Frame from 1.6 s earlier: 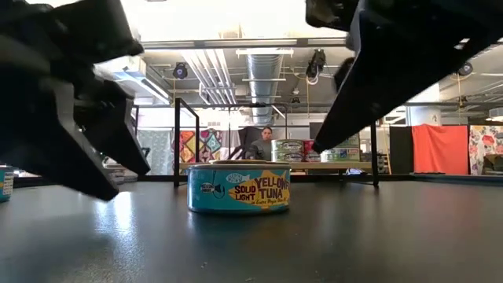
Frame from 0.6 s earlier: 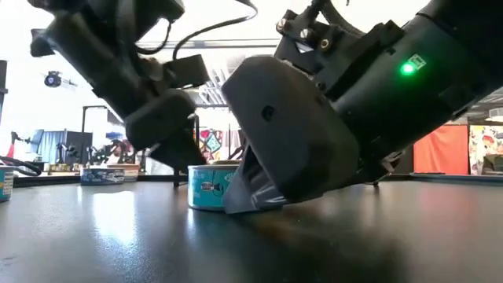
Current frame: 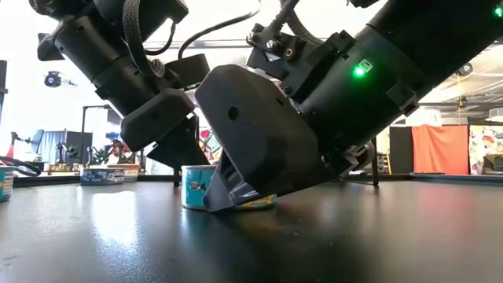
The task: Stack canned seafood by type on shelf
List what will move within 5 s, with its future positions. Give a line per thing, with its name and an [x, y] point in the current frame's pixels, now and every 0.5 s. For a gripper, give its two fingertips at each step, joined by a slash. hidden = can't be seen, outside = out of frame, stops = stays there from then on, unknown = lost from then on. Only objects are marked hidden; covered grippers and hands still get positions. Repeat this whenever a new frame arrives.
teal yellowfin tuna can: [229, 187] [228, 188] [228, 188] [231, 188] [233, 182] [239, 149] [244, 116] [251, 98] [260, 115] [266, 134] [261, 141]
left gripper: [200, 179]/[211, 170] [200, 179]/[212, 170] [202, 178]/[213, 170] [210, 175]/[220, 168] [213, 168]/[222, 160] [206, 125]/[212, 115] [200, 82]/[201, 70] [204, 63]/[204, 54] [234, 76]/[240, 69] [249, 100]/[256, 95] [254, 117]/[260, 113]
right gripper: [207, 210]/[237, 195] [204, 210]/[237, 195] [200, 211]/[239, 195] [197, 212]/[244, 195] [198, 205]/[248, 188] [211, 166]/[256, 155] [223, 126]/[265, 121] [234, 104]/[273, 102] [248, 121]/[282, 118] [253, 141]/[285, 137] [250, 147]/[280, 144]

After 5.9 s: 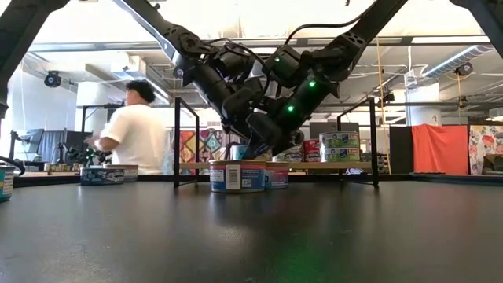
teal yellowfin tuna can: [251, 153] [253, 153] [253, 153] [252, 153] [252, 153] [254, 153] [257, 153] [260, 153] [262, 153] [264, 153] [266, 151]
blue and pink seafood can: [267, 175] [267, 175] [267, 175] [267, 175] [267, 175] [267, 175] [270, 175] [274, 175] [275, 175] stops
right gripper: [244, 160]/[272, 156] [246, 160]/[273, 156] [246, 160]/[273, 156] [245, 160]/[273, 156] [245, 160]/[273, 156] [247, 160]/[274, 156] [252, 160]/[277, 154] [256, 160]/[280, 153] [260, 160]/[282, 153] [265, 160]/[280, 154] [265, 158]/[285, 152]

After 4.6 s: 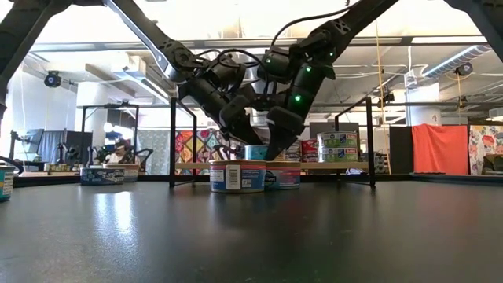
teal yellowfin tuna can: [265, 153] [266, 151] [266, 152] [265, 153] [260, 154] [259, 154] [259, 154] [259, 154] [278, 154] [292, 154] [292, 154]
left gripper: [261, 149]/[266, 147] [261, 149]/[266, 147] [261, 149]/[265, 147] [260, 149]/[265, 147] [261, 149]/[265, 147] [260, 141]/[263, 140] [248, 106]/[251, 103] [218, 69]/[221, 65] [201, 53]/[204, 50] [191, 46]/[193, 42] [192, 44]/[194, 40]
right gripper: [266, 160]/[280, 154] [265, 158]/[287, 151] [270, 160]/[283, 154] [273, 162]/[280, 157] [271, 160]/[280, 156] [284, 152]/[291, 149] [280, 131]/[285, 129] [268, 144]/[273, 142] [284, 146]/[288, 146] [297, 146]/[302, 146] [291, 137]/[294, 137]

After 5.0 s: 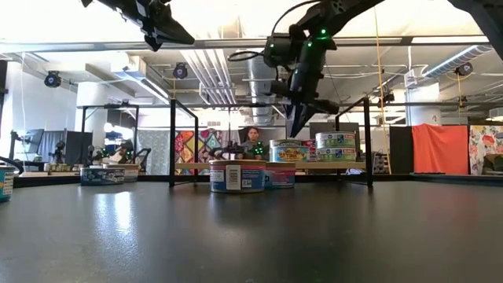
teal yellowfin tuna can: [2, 184] [2, 184] [2, 184] [2, 184] [2, 184] [2, 184] [2, 184] [2, 184] [2, 184] [2, 184] [19, 184]
left gripper: [192, 44]/[194, 40] [182, 45]/[186, 42] [155, 55]/[158, 52] [123, 38]/[131, 34] [82, 24]/[112, 16] [11, 51]/[17, 47] outside outside outside outside outside
right gripper: [291, 137]/[294, 137] [293, 146]/[298, 146] [282, 114]/[285, 113] [260, 77]/[265, 77] [309, 63]/[314, 63] [440, 38]/[445, 36] outside outside outside outside outside

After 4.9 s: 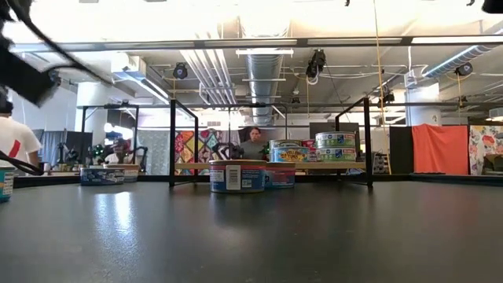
teal yellowfin tuna can: [2, 184] [84, 186] [142, 186] [142, 186] [156, 186] [191, 187] [219, 187] [206, 188] [154, 190] [154, 190] [161, 190]
left gripper: outside [42, 169]/[49, 165] [61, 61]/[70, 58] outside outside outside [144, 155]/[149, 152] [160, 182]/[171, 176] [130, 151]/[135, 147] [53, 170]/[62, 166] [78, 193]/[95, 187]
right gripper: outside outside [411, 96]/[420, 97] [366, 102]/[375, 104] [341, 112]/[350, 114] [346, 128]/[354, 131] [329, 158]/[336, 160] [255, 170]/[260, 172] [267, 172]/[275, 175] [234, 158]/[241, 160] [223, 158]/[230, 161]

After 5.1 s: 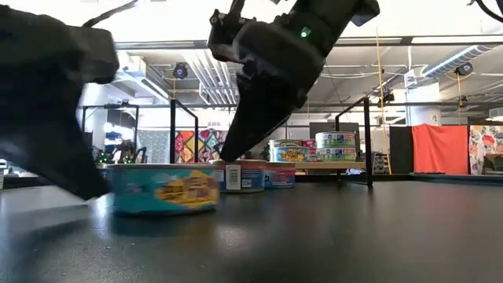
teal yellowfin tuna can: [163, 189] [188, 189] [186, 189] [186, 189] [186, 189] [186, 189] [185, 189] [184, 189] [183, 189] [192, 189] [195, 189]
left gripper: [88, 198]/[107, 191] [105, 169]/[114, 164] [20, 143]/[28, 139] [42, 159]/[55, 153] [43, 184]/[78, 172] [45, 209]/[100, 191] [66, 212]/[122, 194] [101, 201]/[143, 186] [136, 189]/[164, 178] [171, 182]/[197, 169] [169, 187]/[198, 171]
right gripper: [222, 159]/[229, 162] [252, 161]/[259, 164] [262, 146]/[270, 150] [263, 148]/[275, 152] [272, 154]/[284, 158] [281, 160]/[293, 165] [254, 175]/[285, 176] [203, 195]/[266, 189] [152, 215]/[246, 202] [143, 220]/[247, 207] [149, 219]/[250, 208]

